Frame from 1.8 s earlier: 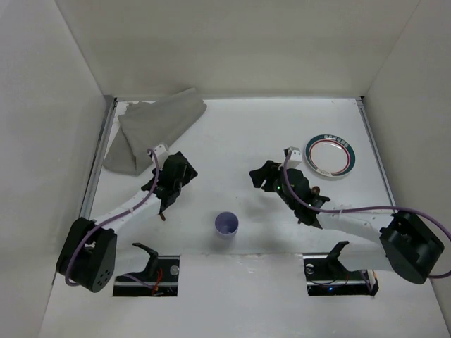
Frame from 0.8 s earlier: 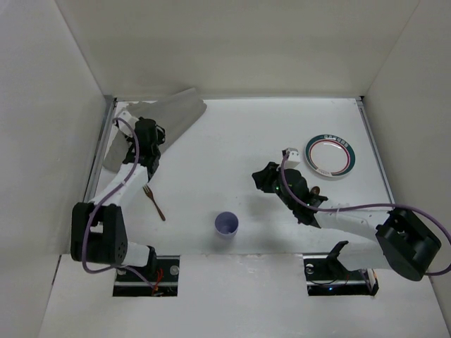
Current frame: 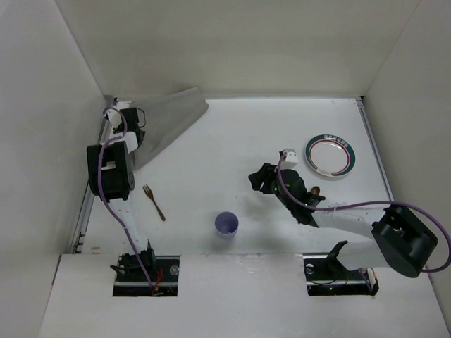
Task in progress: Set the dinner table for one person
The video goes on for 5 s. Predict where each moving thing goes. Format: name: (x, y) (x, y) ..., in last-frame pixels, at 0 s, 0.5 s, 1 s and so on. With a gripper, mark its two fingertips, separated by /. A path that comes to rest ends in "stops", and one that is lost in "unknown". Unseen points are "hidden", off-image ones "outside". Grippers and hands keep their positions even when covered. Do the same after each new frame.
grey cloth placemat: (154, 127) (211, 120) (222, 142) (225, 148) (225, 148) (225, 151) stops
robot's left gripper: (134, 139)/(137, 137) (196, 127)/(198, 126) (203, 157)/(208, 154) (182, 155)/(191, 147) (170, 178)/(177, 170) (181, 182)/(183, 181) (186, 187)/(187, 185) (184, 189)/(186, 187) (183, 194)/(186, 192) (177, 171)/(184, 164) (185, 157)/(190, 151)
robot's right gripper: (250, 175)/(260, 176) (251, 174)/(262, 175) (254, 169)/(265, 170) (247, 166)/(249, 166) (197, 134)/(211, 132) (193, 139)/(205, 134) (192, 149)/(204, 143) (189, 153)/(200, 147) (193, 151)/(202, 146) (199, 114)/(199, 113) (240, 152)/(252, 146)

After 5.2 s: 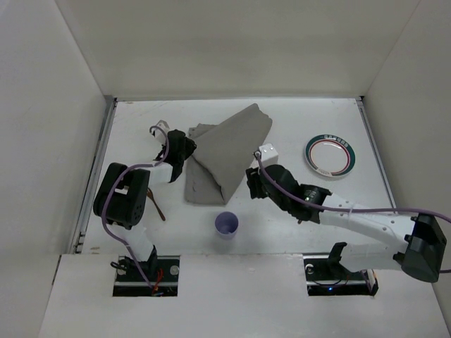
grey cloth placemat: (225, 154) (225, 154) (225, 154) (225, 156) (231, 158) (238, 161) (238, 161) (238, 161) (238, 160) (236, 159) (234, 159)
robot's left gripper: (188, 146)/(192, 142) (183, 148)/(188, 144) (187, 143)/(189, 142) (252, 129)/(254, 129) (274, 151)/(282, 152) (200, 139)/(211, 135) (193, 154)/(197, 153) (183, 153)/(188, 151) (189, 156)/(193, 154) (184, 150)/(185, 150) (172, 149)/(175, 147)
robot's right gripper: (248, 181)/(260, 176) (250, 180)/(263, 177) (250, 185)/(262, 182) (280, 172)/(291, 175) (303, 169)/(312, 175) (293, 180)/(298, 181) (277, 177)/(288, 183) (279, 173)/(284, 178) (281, 175)/(282, 175) (280, 181)/(280, 182) (276, 190)/(277, 190)

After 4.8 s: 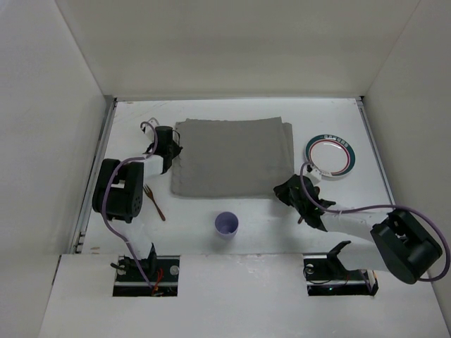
green-rimmed white plate: (330, 156) (330, 156) (330, 156) (330, 156) (330, 156) (330, 156) (330, 156) (330, 154) (288, 145) (245, 148) (233, 154)
robot's left gripper: (175, 148)/(176, 147) (166, 145)/(171, 141) (197, 165)/(203, 162) (184, 181)/(189, 178) (179, 175)/(186, 172) (187, 170)/(194, 167) (185, 167)/(192, 164) (186, 169)/(193, 166) (184, 168)/(191, 165) (180, 167)/(187, 164) (180, 168)/(187, 164)
robot's right gripper: (276, 188)/(276, 188) (278, 191)/(280, 192) (276, 192)/(282, 196) (273, 188)/(277, 189) (275, 187)/(280, 190) (328, 160)/(334, 171) (342, 174)/(345, 183) (340, 173)/(340, 175) (329, 145)/(329, 145) (261, 155)/(261, 155) (253, 157)/(253, 157)

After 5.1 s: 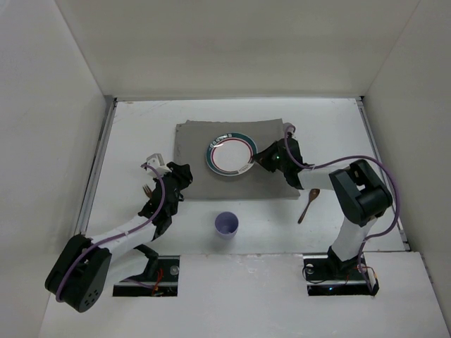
purple cup: (226, 225) (226, 225) (226, 225) (226, 225) (226, 225) (233, 193) (253, 143) (272, 131) stops
robot's right gripper: (253, 157)/(253, 157) (252, 154)/(258, 160) (255, 162)/(262, 165) (239, 193)/(244, 191) (232, 218)/(240, 211) (234, 208)/(234, 208) (273, 124)/(273, 124) (284, 128)/(284, 128) (281, 128)/(284, 128) (285, 119)/(298, 122) (309, 176)/(310, 177)

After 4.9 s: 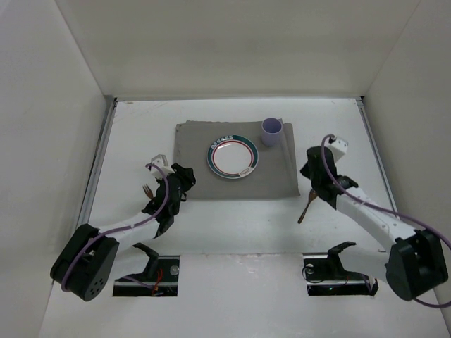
wooden spoon: (309, 204) (308, 204) (307, 204) (308, 203) (291, 183) (270, 168) (270, 170) stops
robot's left gripper: (182, 172)/(190, 168) (182, 172)/(189, 167) (182, 172)/(190, 167) (180, 170)/(188, 166) (181, 171)/(188, 166) (182, 171)/(189, 167) (182, 172)/(189, 167) (182, 172)/(190, 167) (183, 171)/(188, 168) (174, 169)/(177, 167) (148, 201)/(154, 196)
robot's right gripper: (307, 164)/(308, 164) (307, 193)/(311, 195) (307, 201)/(311, 203) (307, 205)/(308, 205) (301, 174)/(301, 174) (264, 171)/(264, 171) (272, 173)/(272, 173) (270, 173)/(272, 173) (268, 158)/(284, 159) (271, 175)/(272, 175) (265, 176)/(270, 176)

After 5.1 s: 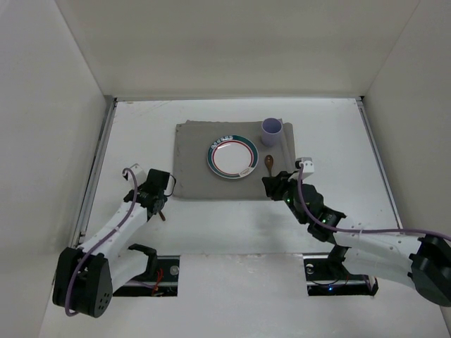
wooden fork: (154, 202) (154, 202) (155, 201) (186, 166) (195, 166) (194, 167) stops
robot's left gripper: (149, 204)/(156, 200) (152, 202)/(156, 199) (153, 201)/(156, 199) (186, 162)/(188, 162) (194, 164)/(196, 165) (192, 168)/(194, 168) (189, 169)/(194, 170) (181, 157)/(197, 155) (185, 184)/(212, 179) (197, 191)/(222, 185) (172, 191)/(194, 179)
robot's right gripper: (263, 177)/(268, 177) (262, 178)/(268, 178) (261, 179)/(267, 178) (260, 180)/(267, 180) (261, 179)/(268, 179) (262, 178)/(268, 178) (261, 178)/(269, 178) (265, 178)/(267, 178) (261, 182)/(268, 182) (258, 184)/(265, 183) (254, 186)/(258, 186)

